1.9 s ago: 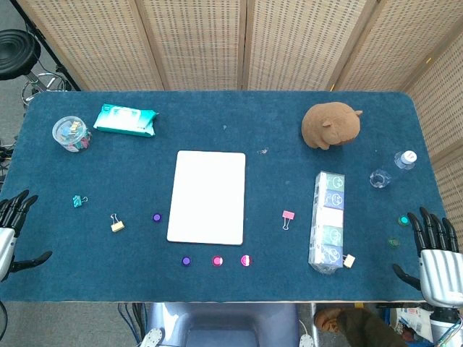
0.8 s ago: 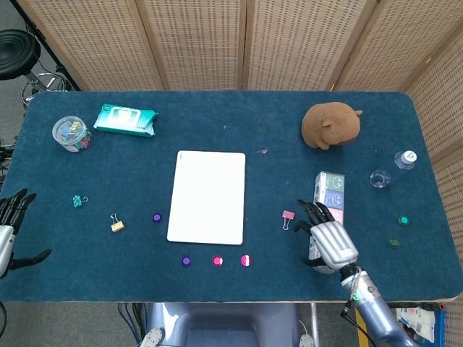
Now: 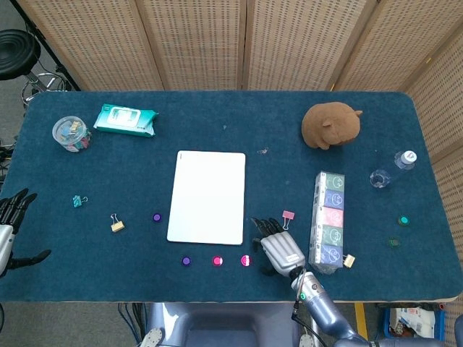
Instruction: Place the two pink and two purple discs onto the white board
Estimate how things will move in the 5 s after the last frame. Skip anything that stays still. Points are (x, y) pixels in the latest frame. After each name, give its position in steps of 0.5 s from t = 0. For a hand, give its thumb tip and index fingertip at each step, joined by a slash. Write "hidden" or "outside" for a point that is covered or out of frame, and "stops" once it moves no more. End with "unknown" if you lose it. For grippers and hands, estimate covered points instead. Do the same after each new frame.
pink disc: (246, 260) (246, 260) (246, 260) (246, 260) (246, 258) (241, 248) (234, 238) (229, 233) hidden (229, 233) hidden
left robot hand: (51, 251)/(37, 194) (51, 250)/(36, 193) (49, 250)/(34, 193) (48, 249)/(33, 192) (47, 249)/(31, 192) (47, 249)/(31, 192) (45, 248)/(29, 191) (45, 247)/(28, 190) (43, 248)/(27, 191) stops
right robot hand: (261, 270)/(254, 248) (256, 270)/(250, 250) (252, 269)/(246, 252) (249, 268)/(244, 254) (248, 264)/(244, 253) (242, 254)/(238, 242) (234, 246)/(229, 229) (226, 244)/(218, 222) (218, 271)/(208, 255) stops

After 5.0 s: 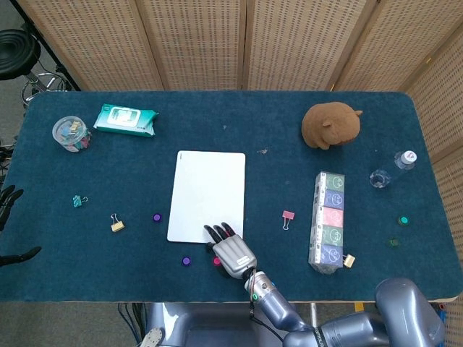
pink disc: (218, 261) (218, 261) (218, 261) (225, 227) (231, 216) stops
left robot hand: (41, 247)/(23, 190) (42, 247)/(25, 190) (42, 247)/(25, 190) (41, 245)/(23, 189) (40, 244)/(20, 187) (39, 243)/(20, 187) (49, 246)/(36, 189) (85, 258)/(89, 203) (125, 264)/(142, 229) (156, 268)/(173, 244) (175, 269)/(191, 251)
right robot hand: (218, 269)/(208, 252) (220, 268)/(211, 254) (219, 267)/(214, 256) (225, 234)/(221, 222) (231, 223)/(228, 211) (235, 222)/(231, 208) (259, 220)/(252, 204) (333, 245)/(332, 212) (375, 260)/(377, 224) (382, 263)/(385, 226) (383, 263)/(385, 226)

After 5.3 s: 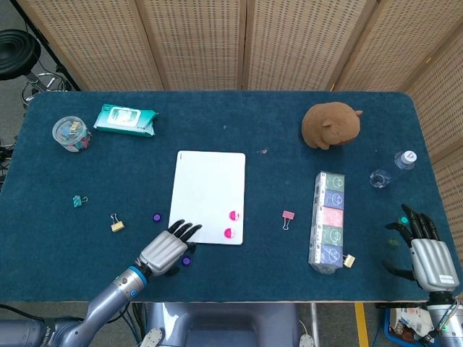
purple disc: (186, 261) (186, 261) (186, 261) (183, 260) (181, 254) (182, 241) (184, 231) stops
left robot hand: (179, 269)/(193, 252) (181, 270)/(195, 254) (183, 269)/(195, 255) (181, 267)/(189, 257) (179, 260)/(186, 250) (181, 248)/(187, 237) (182, 238)/(189, 227) (178, 233)/(187, 217) (162, 227)/(170, 209) (156, 227)/(163, 209) (156, 226)/(161, 211)

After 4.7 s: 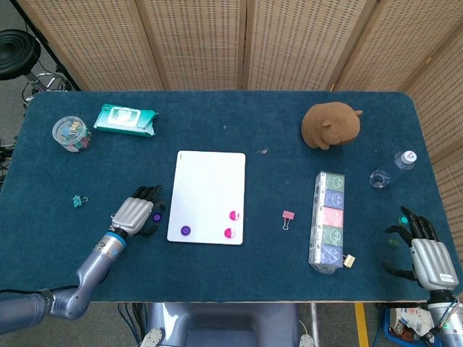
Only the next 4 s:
purple disc: (157, 218) (157, 218) (156, 220) (156, 218) (170, 212) (182, 211) (185, 212) stops
left robot hand: (157, 227)/(163, 210) (156, 226)/(160, 212) (155, 226)/(158, 215) (154, 224)/(158, 214) (168, 218)/(173, 208) (180, 216)/(185, 206) (183, 218)/(188, 207) (185, 219)/(193, 203) (169, 217)/(178, 181)

